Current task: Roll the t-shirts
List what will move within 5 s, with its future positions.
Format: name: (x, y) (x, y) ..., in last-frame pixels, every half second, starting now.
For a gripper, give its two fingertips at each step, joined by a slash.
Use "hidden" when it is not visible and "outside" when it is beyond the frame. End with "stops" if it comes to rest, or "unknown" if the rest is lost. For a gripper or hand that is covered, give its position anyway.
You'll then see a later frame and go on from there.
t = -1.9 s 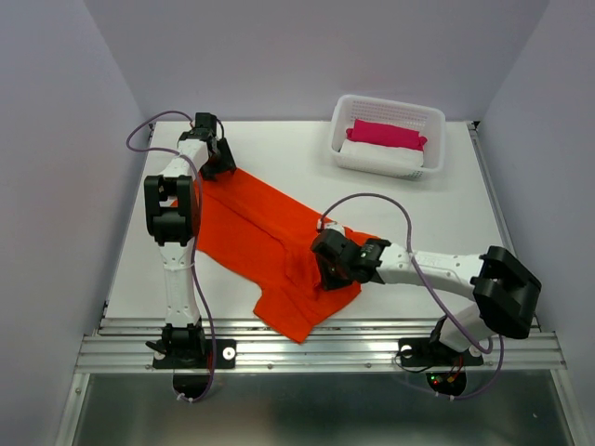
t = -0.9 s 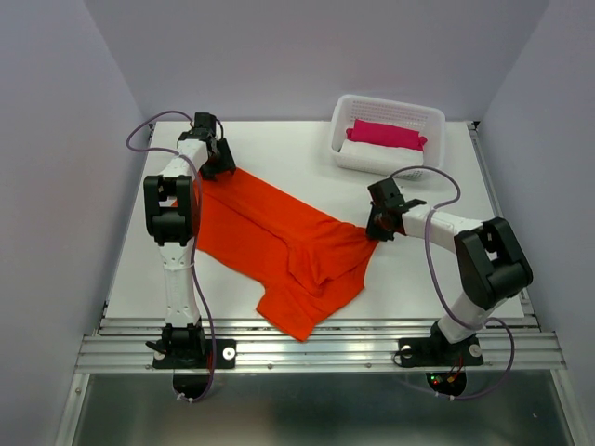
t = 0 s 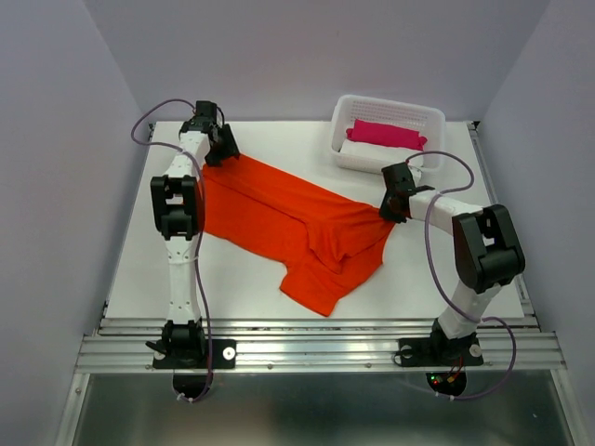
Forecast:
robot's left gripper: (222, 165)/(237, 158) (193, 163)/(210, 156) (181, 203)/(198, 195) (180, 200)/(197, 191) (182, 204)/(199, 195) (177, 230)/(190, 221) (174, 225)/(184, 217) (180, 216)/(181, 215) (182, 215)/(182, 215) (183, 215)/(183, 215) (185, 210)/(185, 210)
robot's right gripper: (387, 216)/(390, 217) (356, 218)/(366, 219) (310, 247)/(323, 243) (316, 248)/(316, 248) (306, 252)/(316, 249) (313, 244)/(323, 242) (318, 251)/(328, 248) (313, 269)/(323, 265) (312, 305)/(322, 296) (311, 311)/(318, 304) (319, 300)/(319, 300)

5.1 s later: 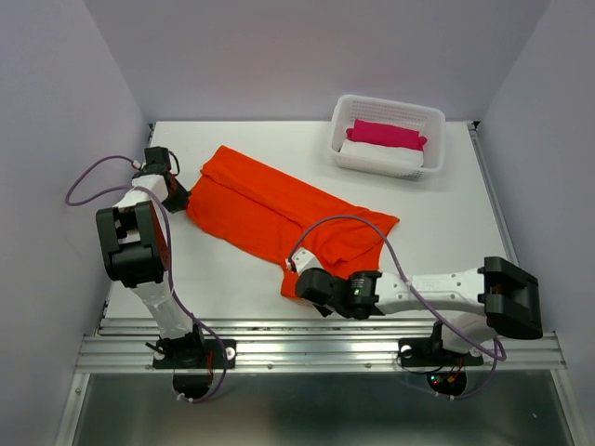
orange t-shirt: (288, 223) (290, 218) (291, 214) (291, 211) stops
robot's left gripper: (185, 207)/(185, 207) (185, 193)/(185, 193) (194, 177)/(194, 177) (197, 177)/(197, 177) (196, 181)/(196, 181) (194, 179)/(194, 179) (201, 171)/(201, 171) (191, 181)/(205, 172) (179, 189)/(197, 178) (186, 189)/(200, 179) (190, 191)/(200, 184)
robot's right gripper: (318, 296)/(318, 296) (326, 275)/(326, 275) (337, 254)/(337, 254) (341, 237)/(341, 237) (348, 230)/(348, 230) (349, 227)/(349, 227) (352, 225)/(352, 225) (353, 224)/(360, 222) (352, 232)/(364, 232) (350, 255)/(361, 256) (351, 263)/(354, 263)

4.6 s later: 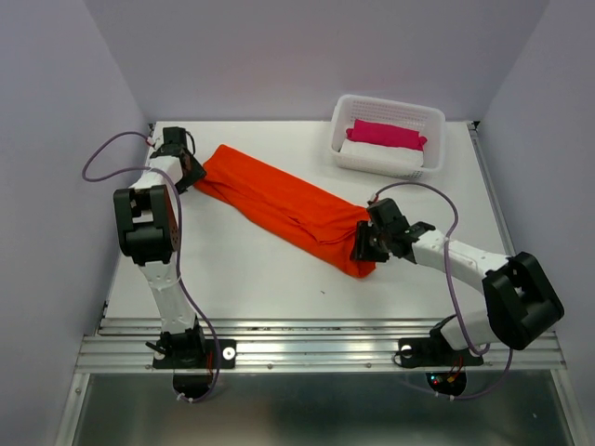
orange t-shirt: (292, 208) (292, 208) (292, 208) (289, 206) (286, 207) (286, 208) (285, 209) (283, 210) (282, 211) stops
robot's left gripper: (187, 189)/(200, 180) (192, 191)/(199, 187) (196, 187)/(196, 187) (192, 188)/(192, 188) (189, 189)/(189, 189) (189, 190)/(189, 190) (186, 192)/(197, 184) (187, 187)/(194, 182) (192, 187)/(192, 187) (188, 180)/(188, 180) (183, 191)/(183, 191)
robot's right gripper: (349, 258)/(360, 259) (352, 262)/(352, 262) (356, 256)/(356, 256) (362, 249)/(362, 249) (367, 251)/(367, 251) (369, 252)/(369, 252) (369, 253)/(369, 253) (367, 255)/(367, 255) (367, 256)/(367, 256) (368, 253)/(368, 253) (370, 249)/(370, 249)

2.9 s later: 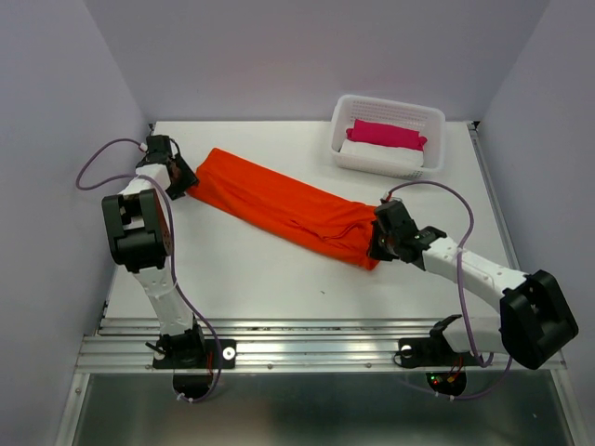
orange t-shirt: (285, 209) (284, 210) (282, 211) (280, 212) (279, 213) (277, 214) (275, 215) (273, 216) (272, 217) stops
robot's left gripper: (184, 194)/(196, 185) (186, 185)/(194, 180) (192, 187)/(192, 187) (189, 184)/(189, 184) (183, 187)/(183, 187) (181, 197)/(181, 197) (179, 203)/(179, 203) (177, 193)/(190, 185) (220, 201)/(232, 196) (221, 207)/(233, 202) (221, 206)/(233, 201)
robot's right gripper: (369, 252)/(369, 252) (368, 255)/(368, 255) (367, 256)/(367, 256) (368, 254)/(368, 254) (370, 250)/(370, 250) (374, 252)/(374, 252) (375, 256)/(375, 256) (366, 240)/(382, 243) (339, 237)/(354, 240) (337, 237)/(345, 239) (340, 234)/(340, 234)

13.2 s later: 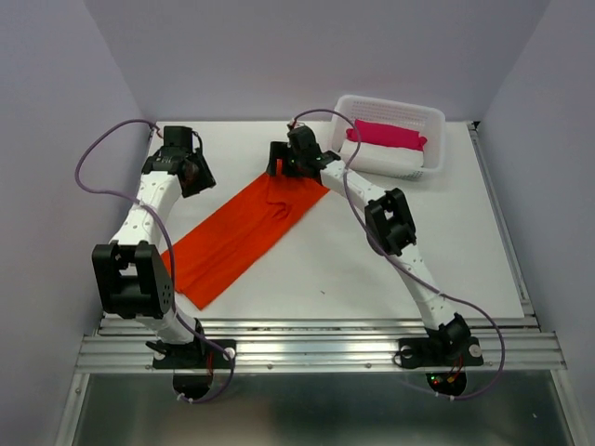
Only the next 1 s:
robot's left gripper: (199, 190)/(211, 185) (224, 185)/(235, 180) (277, 165)/(287, 163)
robot's right gripper: (267, 173)/(288, 173) (262, 164)/(284, 162) (312, 200)/(338, 200)

